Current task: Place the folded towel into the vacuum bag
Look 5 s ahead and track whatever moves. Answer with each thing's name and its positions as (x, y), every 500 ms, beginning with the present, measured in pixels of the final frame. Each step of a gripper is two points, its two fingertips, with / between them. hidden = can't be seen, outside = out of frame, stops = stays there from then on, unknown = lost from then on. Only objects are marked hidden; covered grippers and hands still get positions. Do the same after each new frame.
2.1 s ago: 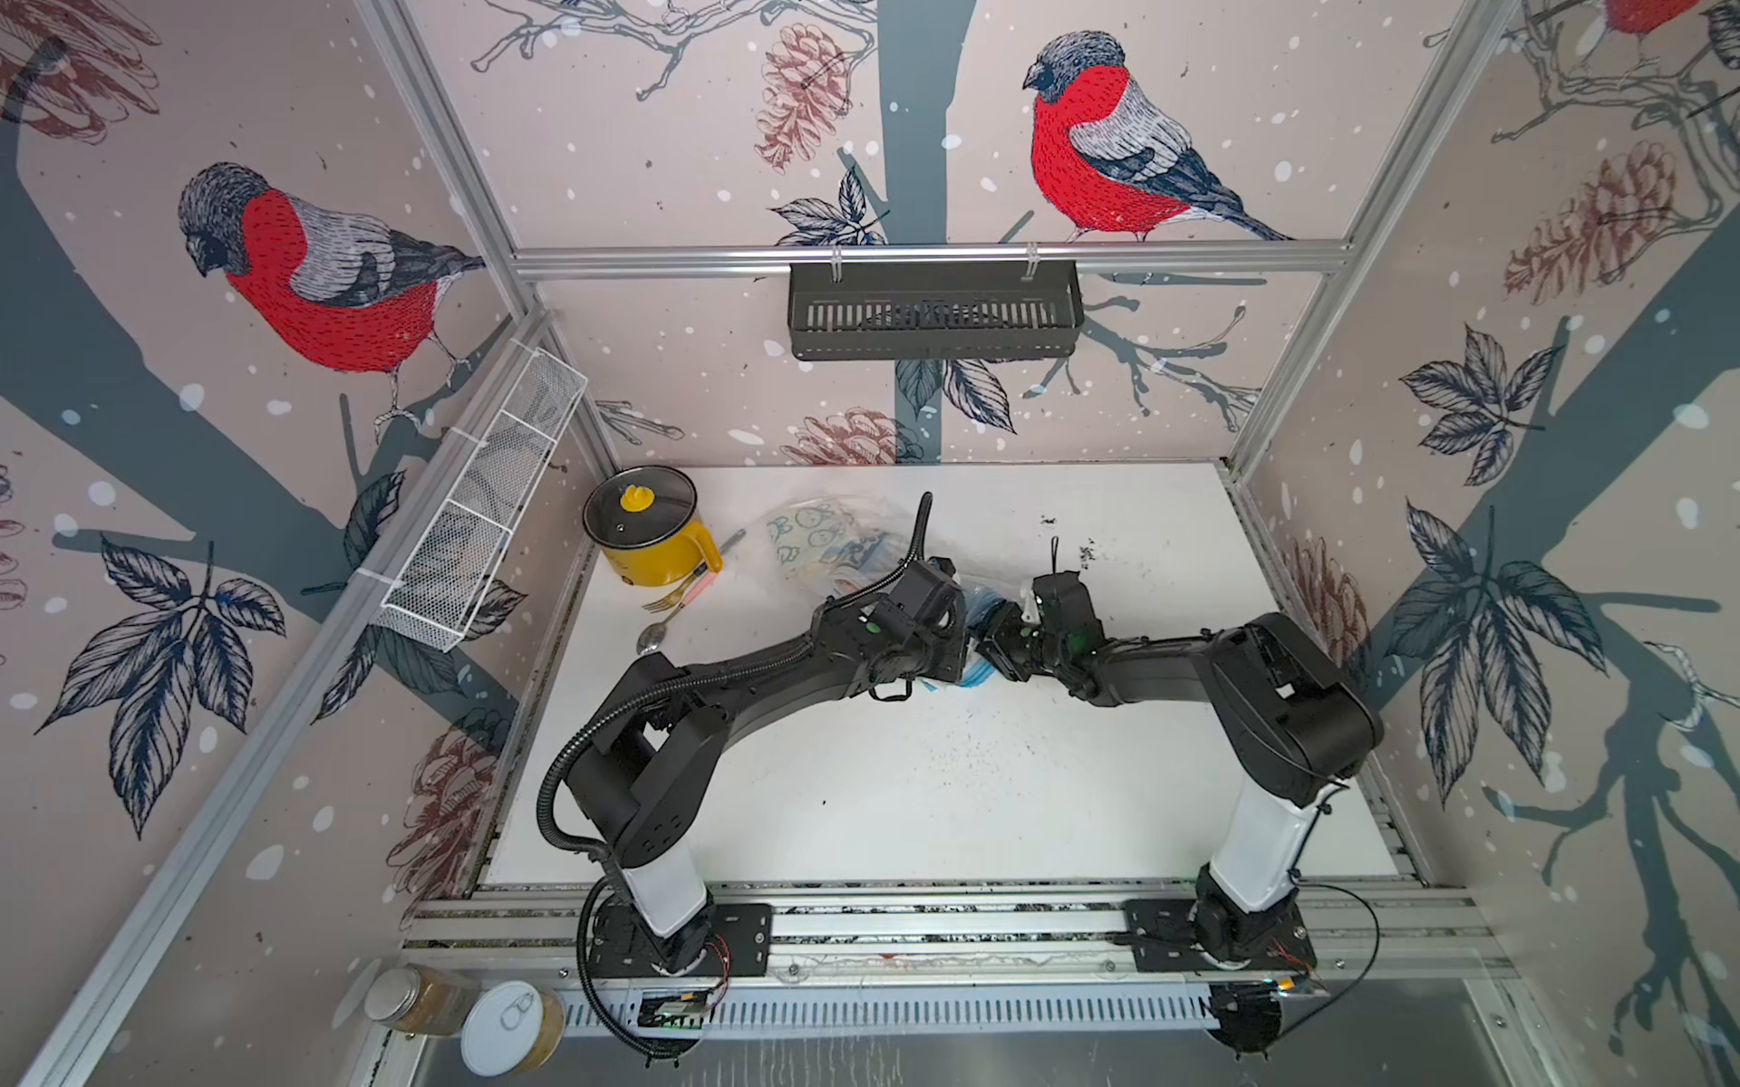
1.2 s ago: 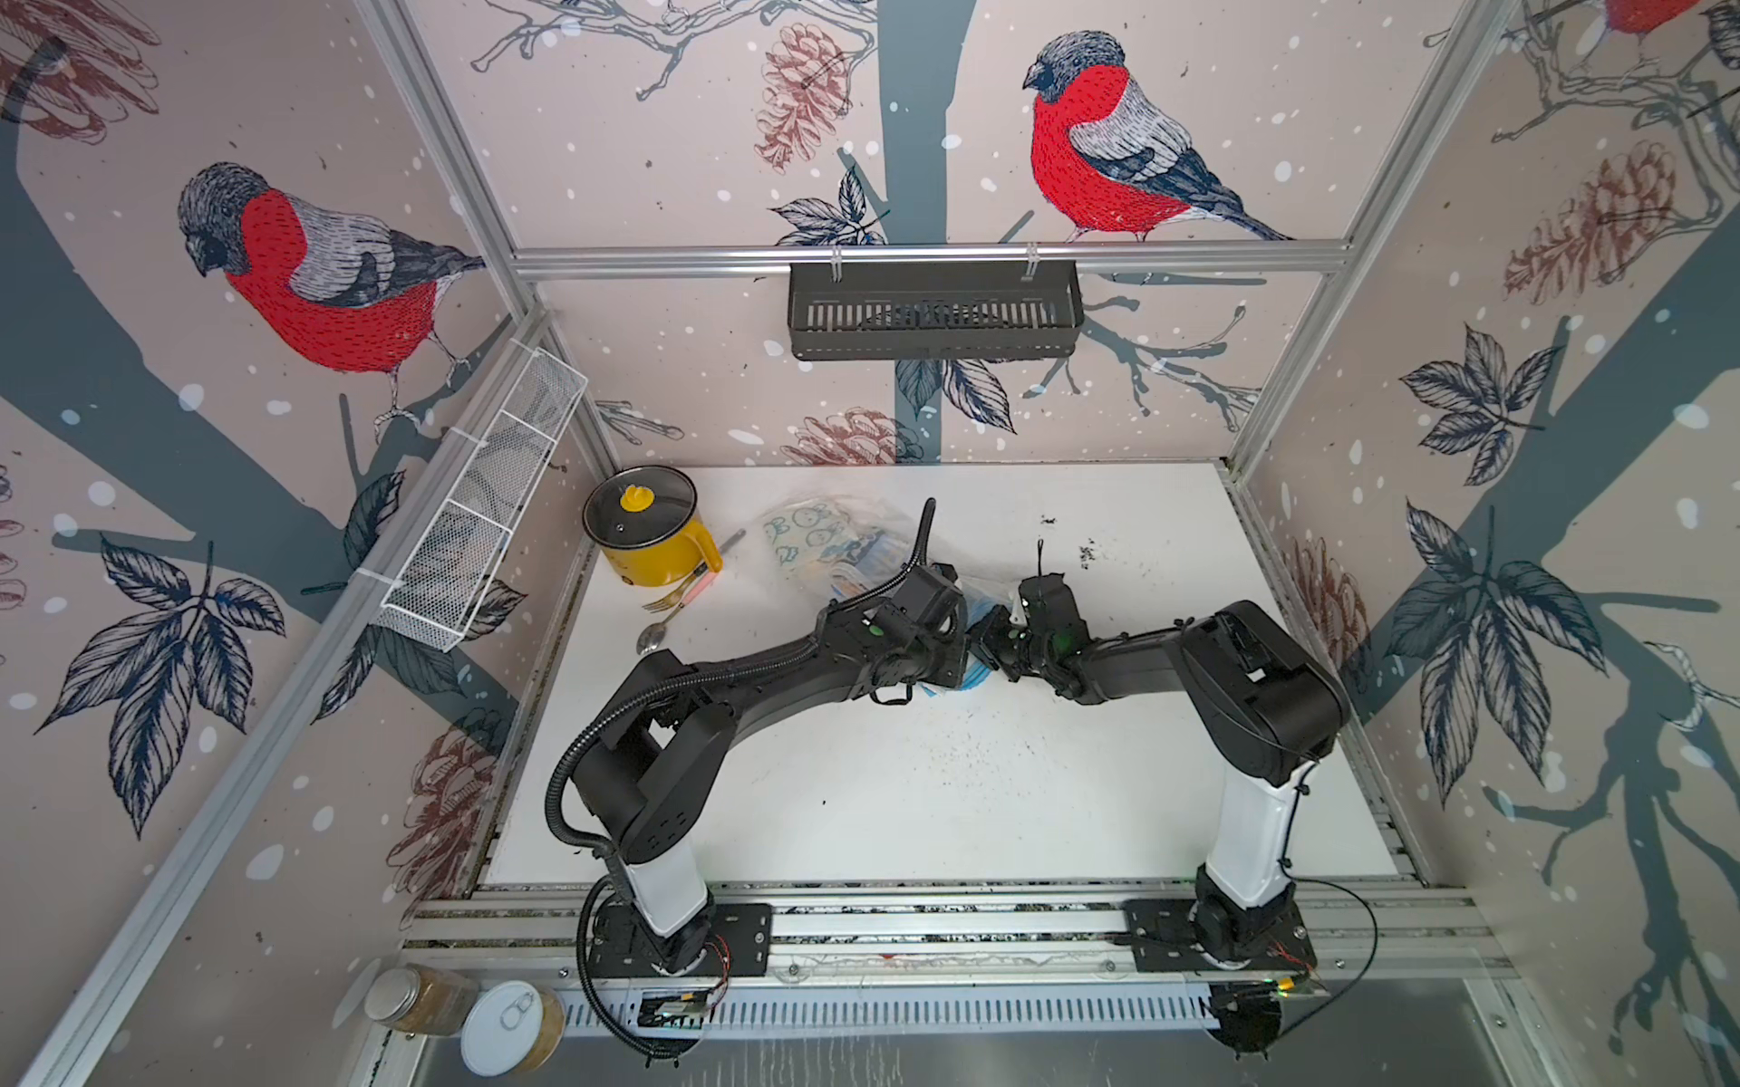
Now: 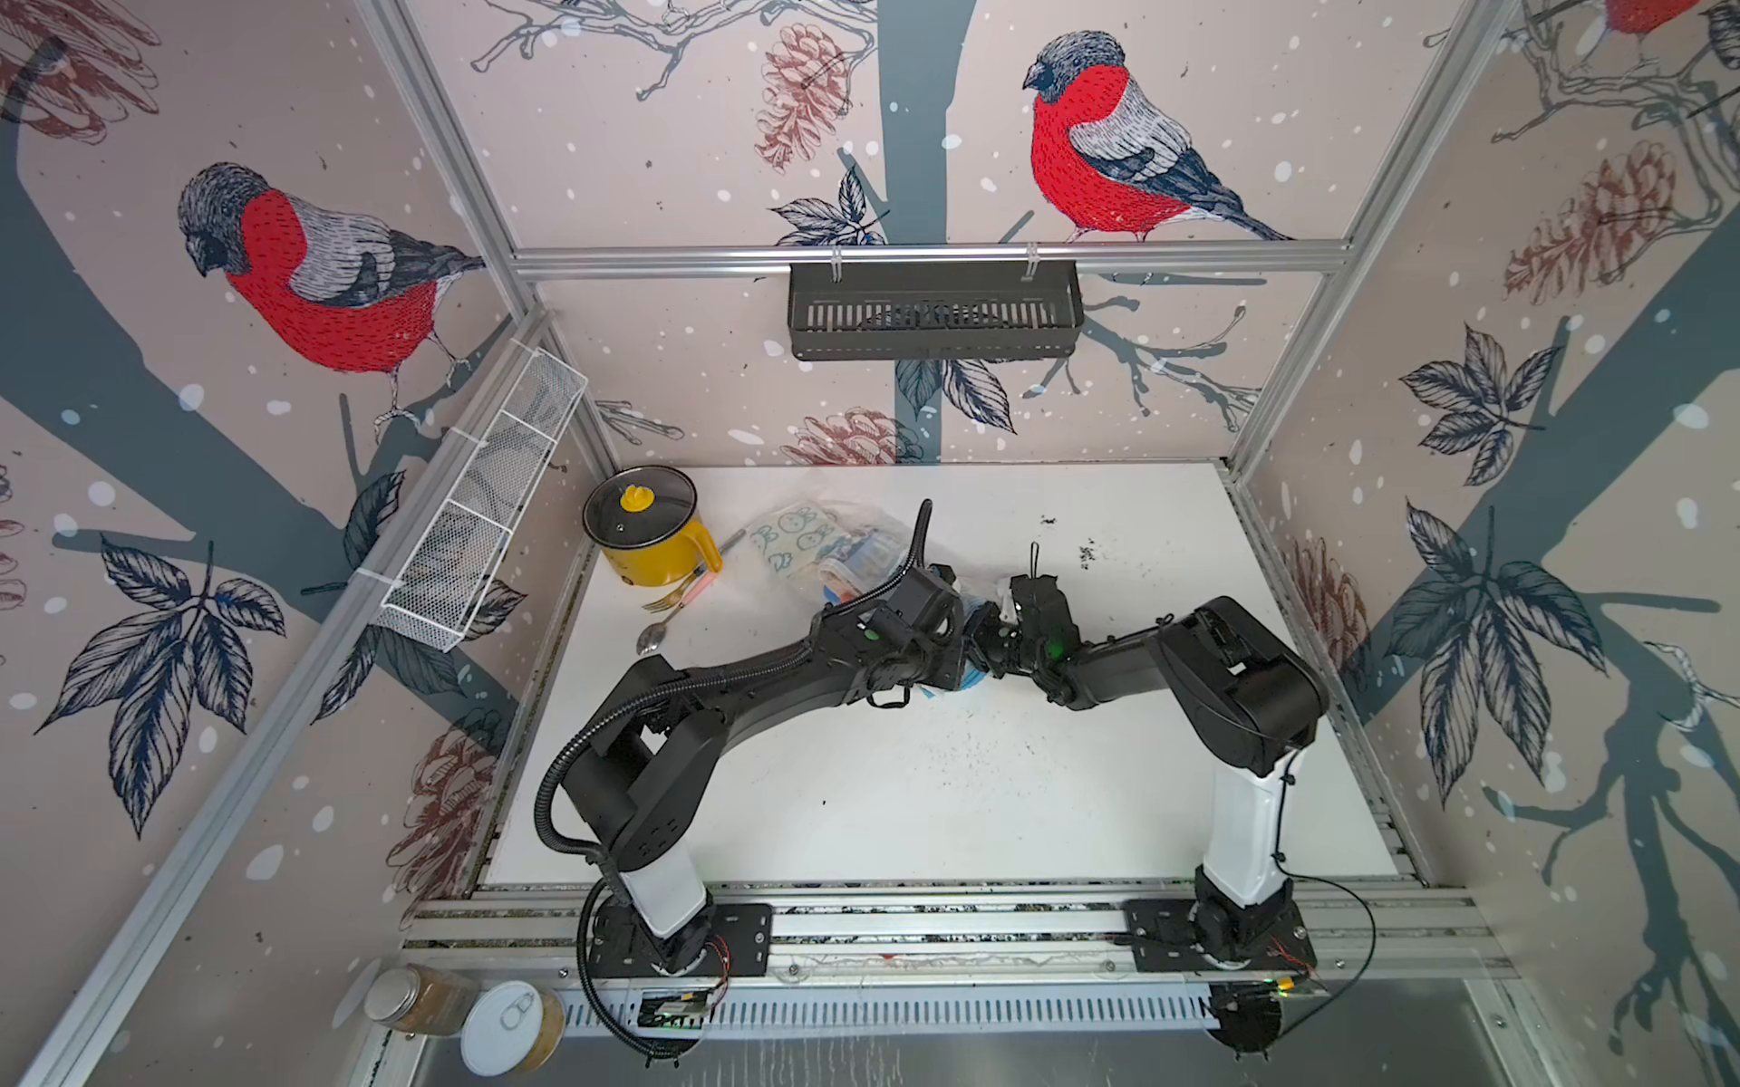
clear vacuum bag with blue zipper: (870, 584) (878, 590) (879, 591) (880, 592) (881, 592) (881, 590) (897, 594) (920, 599) stops
robot's left gripper: (956, 660)/(956, 660) (934, 653)/(970, 661) (861, 673)/(917, 679) (827, 701)/(874, 684) (839, 683)/(872, 661) (853, 663)/(863, 656) (852, 676)/(853, 675) (841, 680)/(860, 668) (852, 665)/(880, 647) (863, 652)/(869, 647) (864, 650)/(864, 650)
robot's right gripper: (938, 621)/(948, 635) (963, 624)/(980, 647) (1030, 605)/(1058, 636) (1012, 607)/(1037, 630) (1008, 604)/(1024, 619) (1014, 608)/(1020, 614) (1032, 617)/(1033, 617) (1066, 643)/(1067, 644) (1051, 669)/(1052, 669) (1043, 685)/(1044, 686) (1061, 680)/(1063, 682)

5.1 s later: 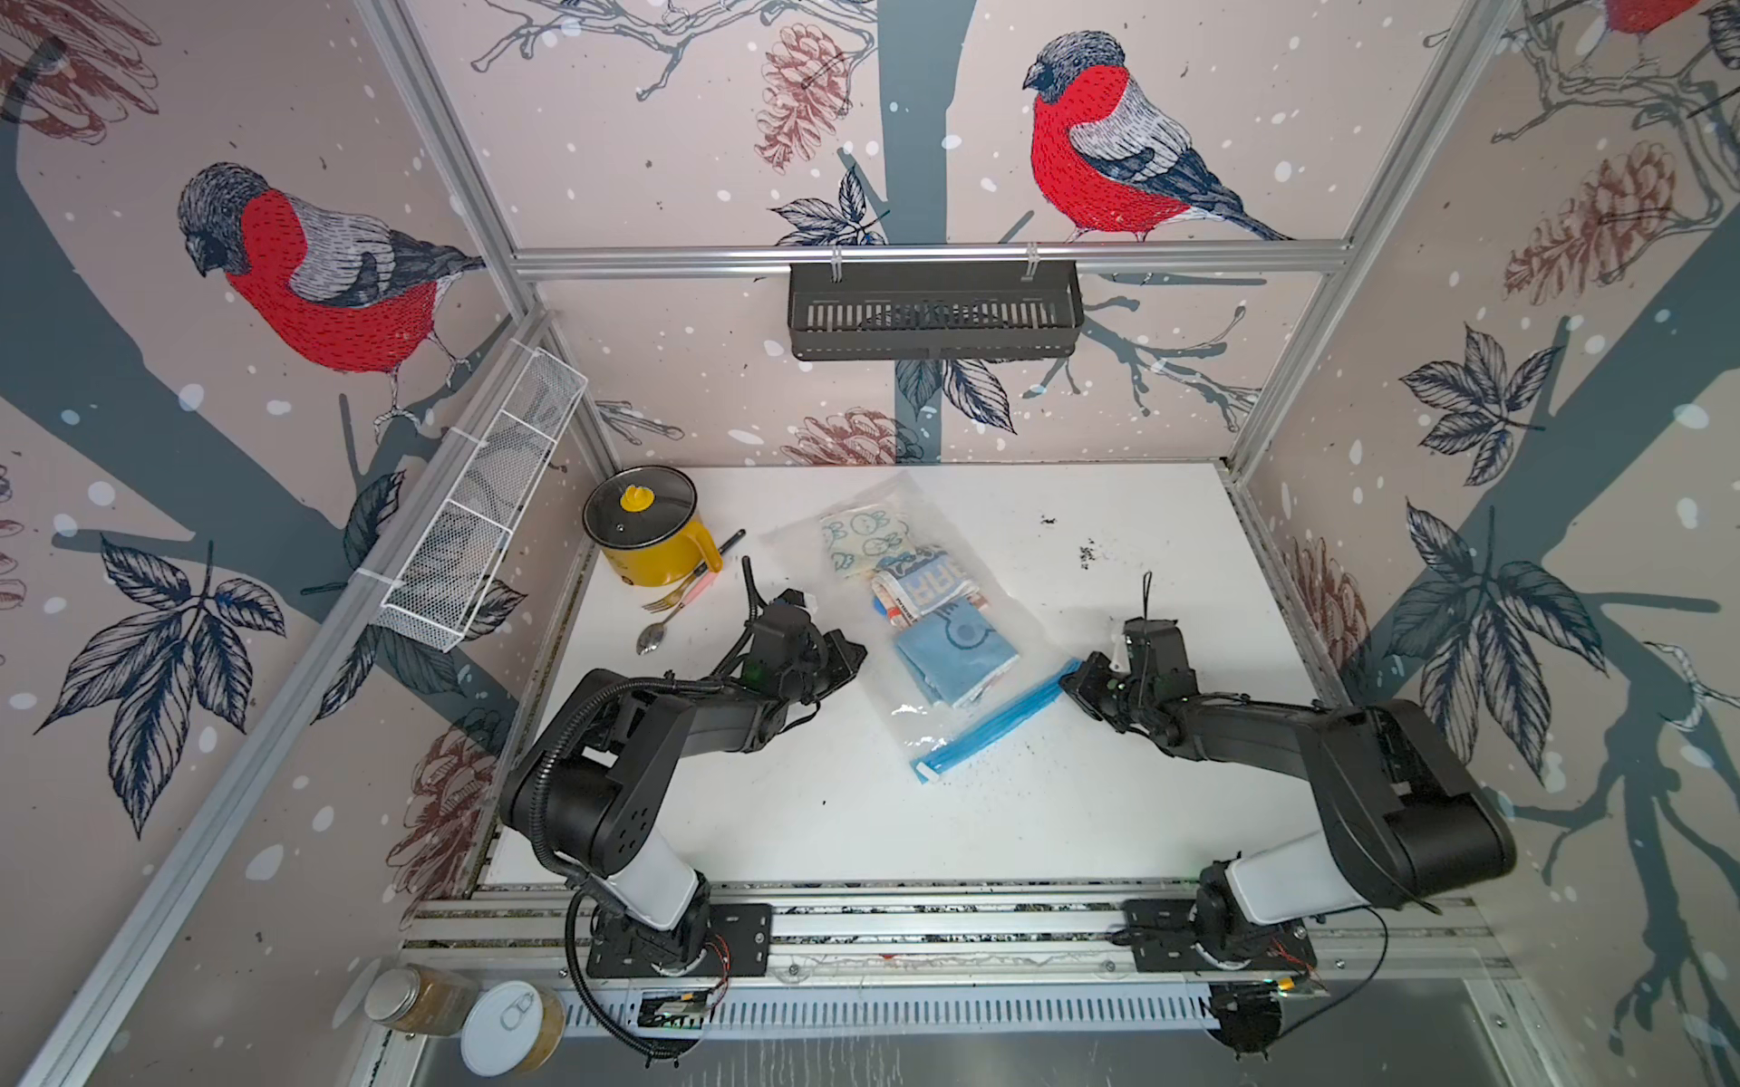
clear vacuum bag with blue zipper: (924, 609) (922, 607) (920, 602) (926, 596) (944, 579) stops
robot's left gripper: (862, 653)/(865, 651) (850, 675)/(878, 655) (873, 665)/(873, 665) (879, 656)/(879, 656) (885, 609)/(914, 601) (859, 697)/(890, 685) (873, 732)/(887, 724) (879, 722)/(890, 712) (874, 719)/(887, 705) stops
robot's right gripper: (1061, 680)/(1063, 682) (1056, 679)/(1058, 681) (1045, 678)/(1047, 680) (1062, 670)/(1063, 671) (1065, 657)/(1073, 667) (1041, 661)/(1060, 680) (987, 710)/(1002, 720) (965, 715)/(980, 728) (921, 743)/(935, 754) (909, 722)/(920, 734) (903, 709)/(911, 720)

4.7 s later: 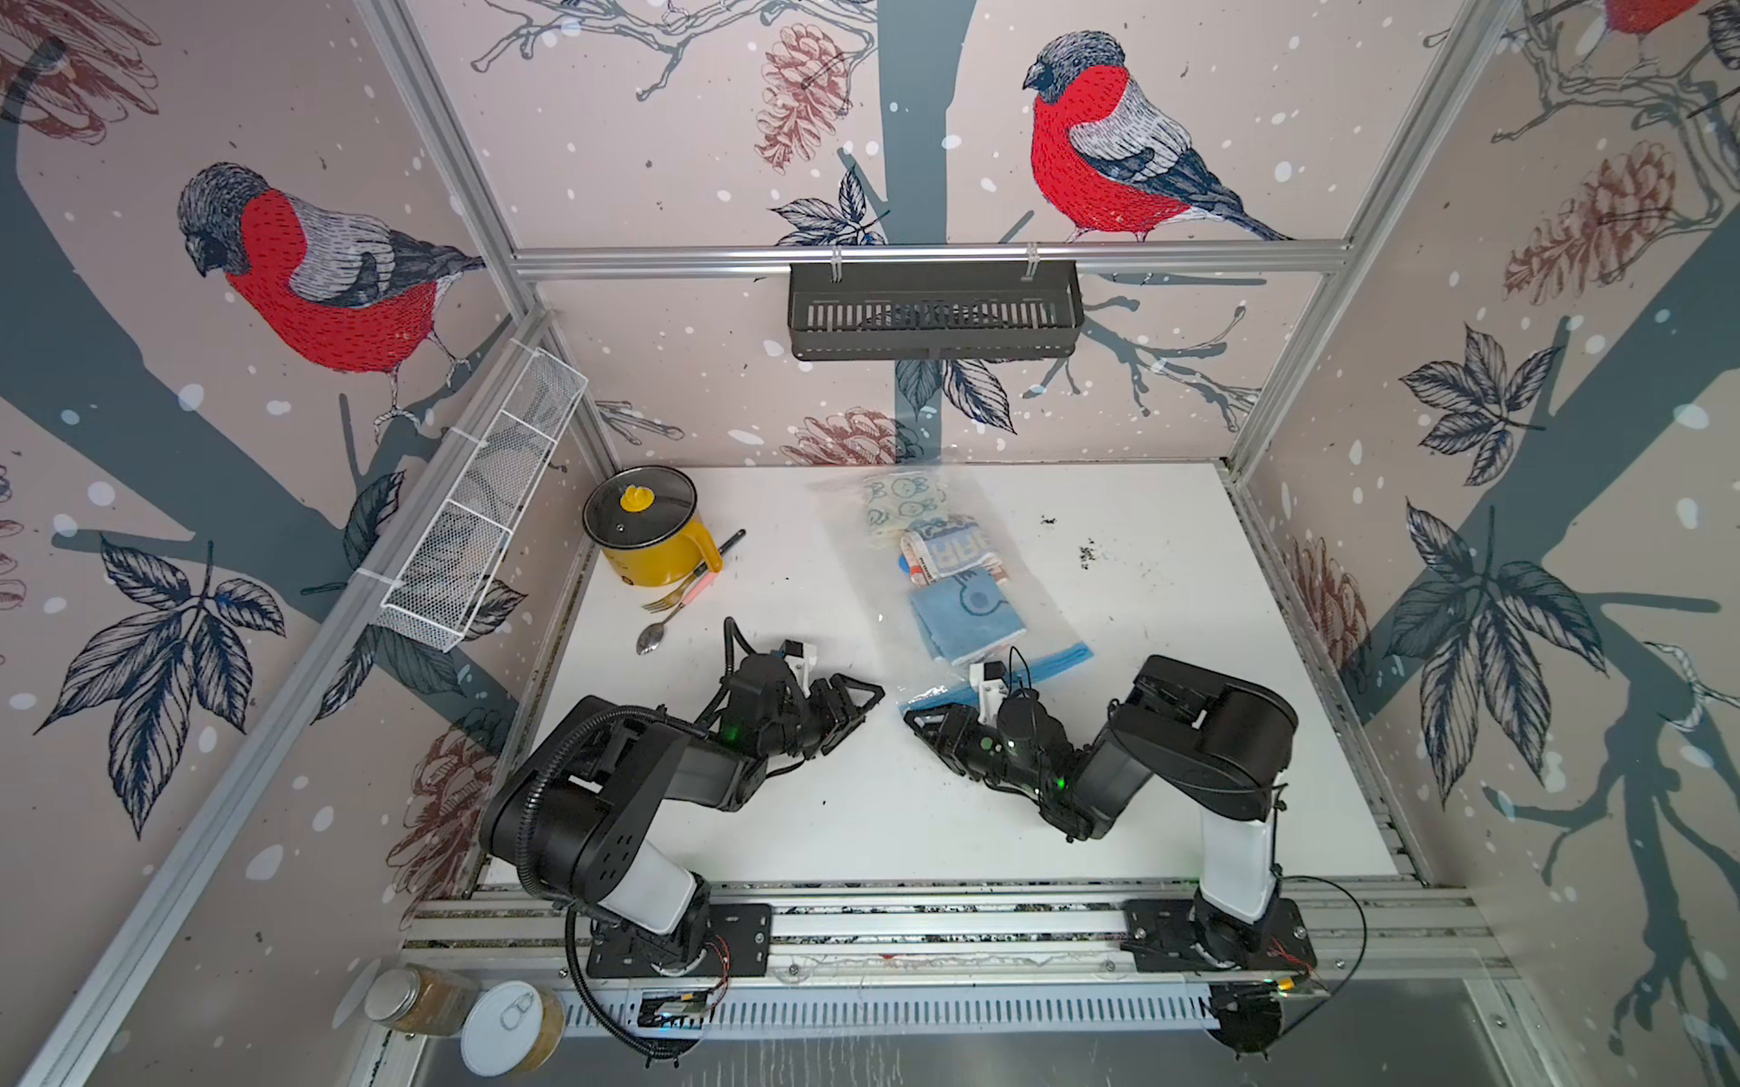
robot's left gripper: (864, 715)/(882, 693) (864, 717)/(881, 696) (866, 715)/(883, 694) (868, 709)/(884, 688) (879, 701)/(889, 685) (898, 687)/(899, 684) (901, 691)/(901, 691) (906, 699)/(906, 698) stops
robot's right gripper: (906, 717)/(916, 728) (901, 707)/(909, 716) (900, 704)/(905, 711) (903, 704)/(905, 707) (903, 702)/(904, 705) (903, 703)/(905, 705) (915, 705)/(916, 707) (924, 702)/(925, 705) (929, 700)/(930, 703) (926, 686)/(936, 703) (936, 697)/(941, 703)

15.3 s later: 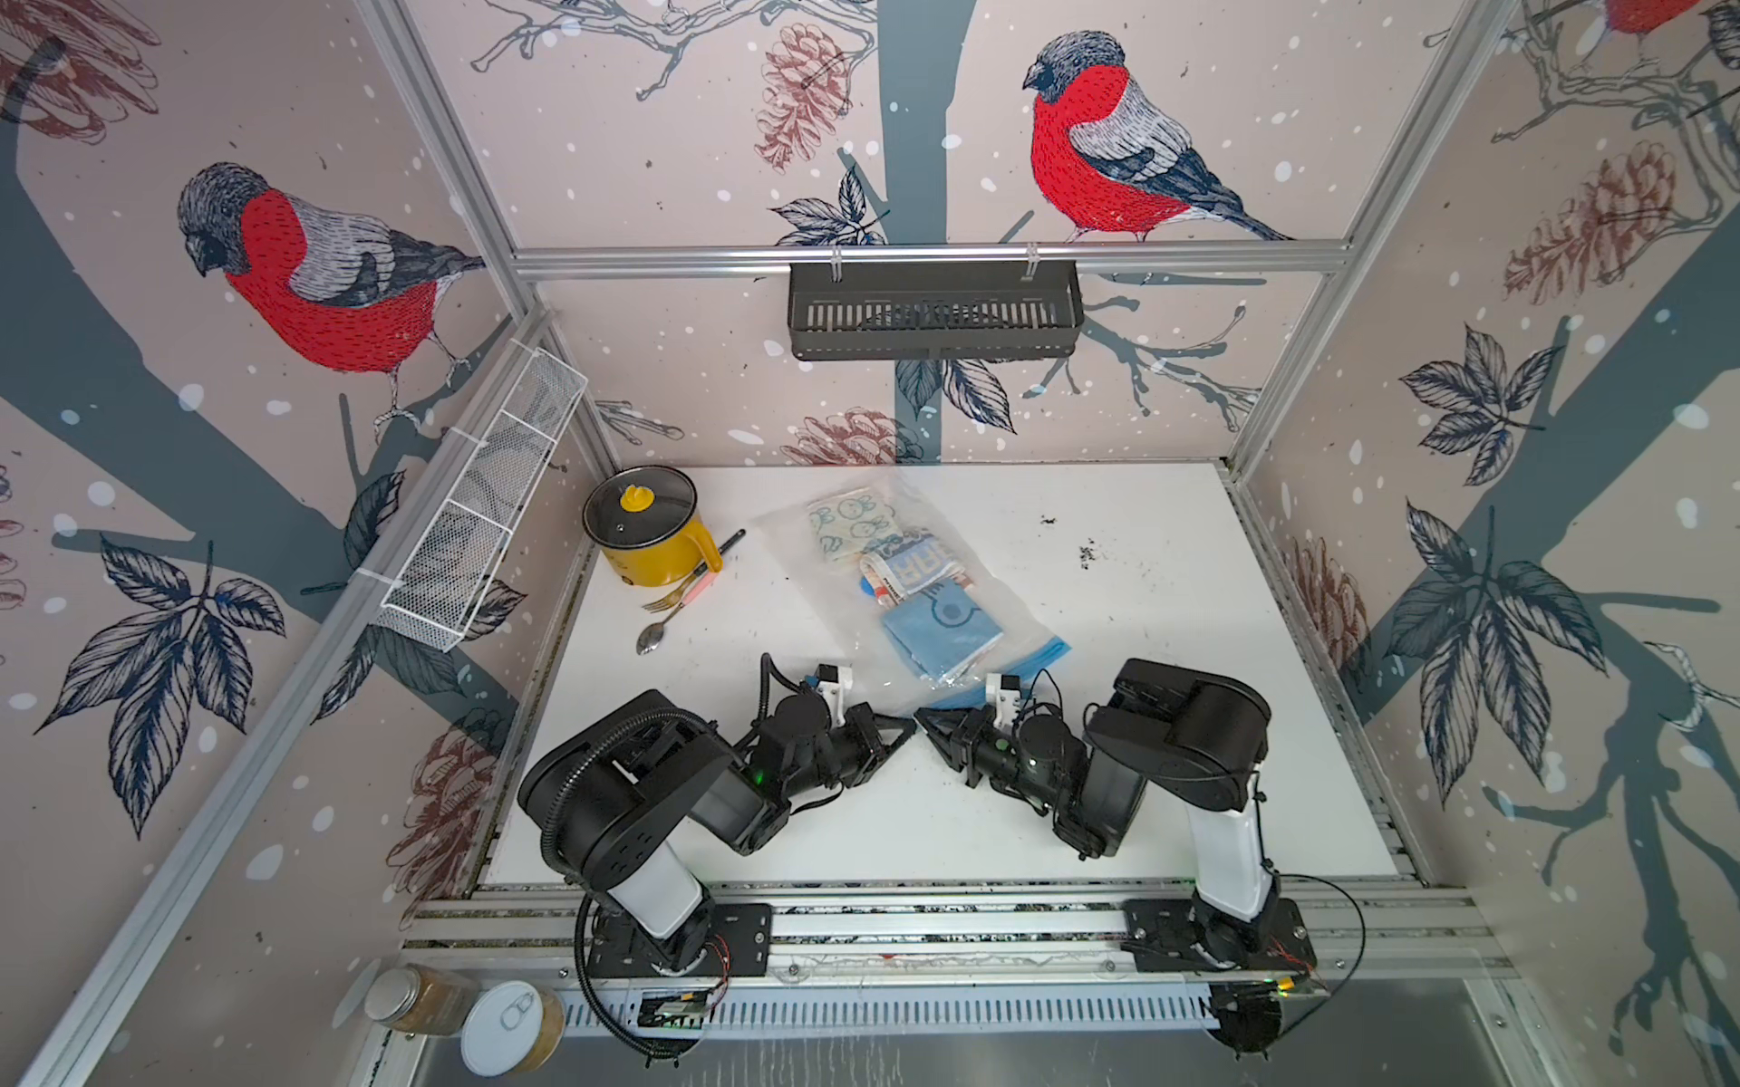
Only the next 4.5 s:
robot's right gripper: (920, 712)/(920, 716) (925, 709)/(926, 712) (918, 699)/(922, 711) (917, 724)/(921, 735) (919, 716)/(923, 726) (916, 714)/(918, 720) (918, 719)/(919, 721) (927, 704)/(927, 707) (930, 704)/(930, 706) (964, 688)/(965, 691)

